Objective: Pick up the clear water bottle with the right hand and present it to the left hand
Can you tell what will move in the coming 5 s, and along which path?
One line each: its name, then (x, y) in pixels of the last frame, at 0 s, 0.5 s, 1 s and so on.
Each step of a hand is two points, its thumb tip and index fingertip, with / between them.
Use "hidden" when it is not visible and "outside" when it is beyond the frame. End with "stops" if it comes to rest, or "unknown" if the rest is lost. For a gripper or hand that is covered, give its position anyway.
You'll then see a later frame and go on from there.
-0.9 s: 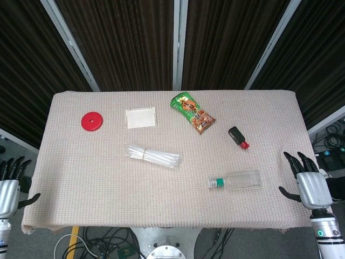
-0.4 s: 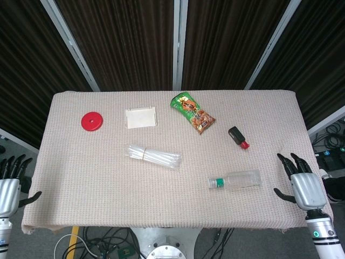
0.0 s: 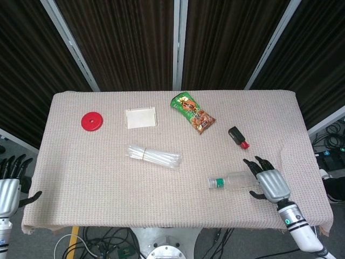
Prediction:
clear water bottle: (236, 180) (236, 180) (215, 173) (189, 169) (167, 167) (163, 168) stops
white bottle cap: (211, 183) (211, 183) (189, 176) (163, 171) (141, 170) (137, 171) stops
left robot hand: (42, 192)/(32, 159) (42, 191)/(34, 158) (66, 184)/(63, 150) (96, 180)/(98, 145) (124, 179)/(130, 145) (136, 180)/(143, 146) (139, 180)/(146, 144) (137, 181)/(144, 145) (138, 182)/(145, 147) stops
right robot hand: (250, 192)/(244, 160) (241, 190)/(234, 165) (220, 182)/(215, 161) (195, 177)/(190, 159) (173, 175)/(168, 157) (170, 176)/(164, 158) stops

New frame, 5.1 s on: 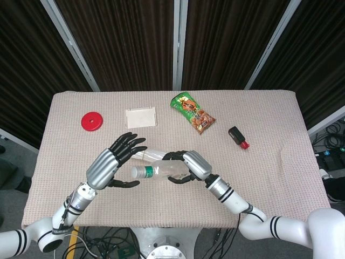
clear water bottle: (161, 170) (162, 170) (161, 170) (161, 171) (162, 170) (163, 169) (164, 169) (165, 169) (168, 168) (190, 164) (208, 168)
white bottle cap: (135, 172) (135, 172) (135, 172) (135, 173) (136, 172) (136, 172) (137, 172) (137, 172) (136, 170) (121, 169) (114, 173)
left robot hand: (140, 182)/(147, 148) (138, 181)/(146, 147) (139, 182)/(147, 148) (138, 182)/(146, 149) (137, 184)/(145, 155) (136, 180)/(142, 163) (135, 179)/(141, 164) (136, 178)/(142, 165) (134, 177)/(140, 164) (119, 175)/(125, 164) (110, 179)/(117, 162)
right robot hand: (168, 178)/(162, 159) (169, 178)/(163, 159) (168, 178)/(162, 160) (168, 179)/(162, 160) (169, 178)/(163, 159) (169, 178)/(164, 159) (170, 177)/(165, 159) (171, 177)/(165, 158) (174, 175)/(168, 157) (197, 172)/(192, 154) (215, 175)/(209, 159)

